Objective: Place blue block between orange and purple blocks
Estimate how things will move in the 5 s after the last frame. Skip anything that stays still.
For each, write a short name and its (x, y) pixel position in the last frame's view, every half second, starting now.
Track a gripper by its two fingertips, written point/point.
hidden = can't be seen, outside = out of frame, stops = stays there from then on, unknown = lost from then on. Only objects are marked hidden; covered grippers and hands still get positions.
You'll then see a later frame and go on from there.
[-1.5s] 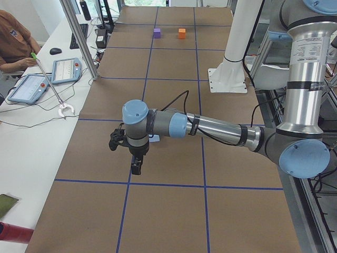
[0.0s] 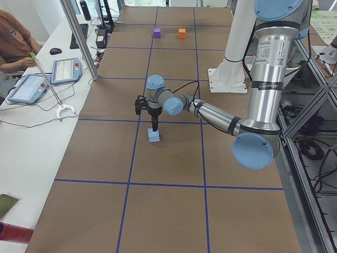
light blue block: (153, 135) (153, 135) (153, 135) (153, 135) (154, 123) (155, 99) (156, 75) (157, 71) (159, 74) stops
robot's left gripper: (155, 131)/(155, 120) (154, 137)/(154, 126) (154, 139)/(155, 128) (153, 138)/(154, 131) (148, 122)/(148, 116) (152, 89)/(153, 83) (156, 72)/(157, 68) (158, 76)/(159, 72) (160, 78)/(162, 73) (158, 73)/(160, 65) (149, 72)/(151, 63)
robot's right gripper: (167, 4)/(167, 0) (167, 4)/(167, 0) (167, 4)/(167, 0) (167, 4)/(167, 0) (167, 4)/(167, 0) (166, 4)/(166, 1) (165, 5)/(166, 2) (161, 4)/(162, 1) (154, 3)/(156, 1) (152, 4)/(154, 2) (153, 18)/(155, 14)

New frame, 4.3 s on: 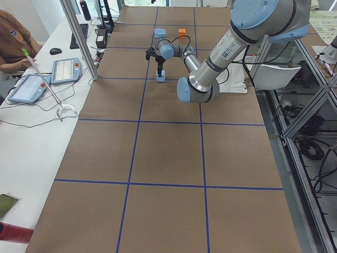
light blue block: (161, 76) (161, 76) (161, 76) hidden hidden hidden hidden hidden hidden (160, 31) (161, 27)
robot's left gripper: (160, 76)/(161, 69) (152, 69)/(153, 60) (146, 86)/(148, 77) (143, 105)/(148, 95) (143, 109)/(147, 99) (142, 110)/(147, 100) (142, 111)/(147, 101) (142, 111)/(147, 101) (142, 111)/(147, 101) (142, 112)/(147, 102) (137, 123)/(144, 112)
robot's right gripper: (152, 3)/(154, 1) (152, 11)/(154, 8) (155, 35)/(157, 30) (155, 62)/(157, 55) (157, 71)/(159, 63) (159, 75)/(160, 67) (161, 78)/(161, 71) (160, 79)/(161, 73) (161, 71)/(161, 66) (160, 39)/(160, 36) (162, 21)/(162, 18)

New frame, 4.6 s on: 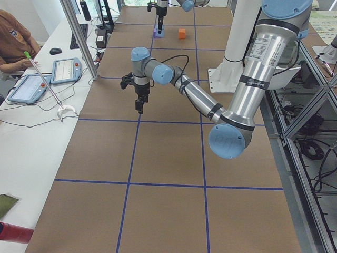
light blue block: (160, 31) (162, 26) (164, 22) (167, 26) (169, 29) (170, 32) stops
robot's left gripper: (141, 113)/(146, 103) (137, 126)/(144, 114) (136, 129)/(144, 117) (136, 129)/(144, 117) (136, 129)/(144, 118) (136, 130)/(143, 118) (136, 130)/(144, 119) (136, 130)/(143, 119) (136, 130)/(143, 119) (134, 130)/(142, 118) (126, 144)/(135, 131)
robot's right gripper: (159, 34)/(160, 30) (163, 20)/(163, 17) (164, 24)/(164, 21) (166, 27)/(166, 24) (169, 31)/(169, 28) (170, 33)/(170, 30) (170, 34)/(170, 31) (170, 35)/(170, 31) (170, 35)/(170, 29) (166, 24)/(166, 19) (162, 7)/(162, 3)

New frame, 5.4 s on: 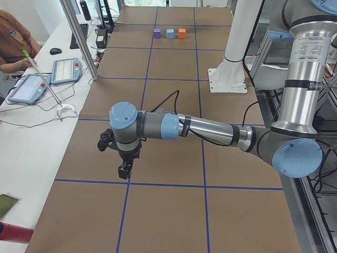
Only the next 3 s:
robot's left gripper: (128, 176)/(137, 158) (136, 196)/(143, 176) (135, 189)/(142, 170) stops

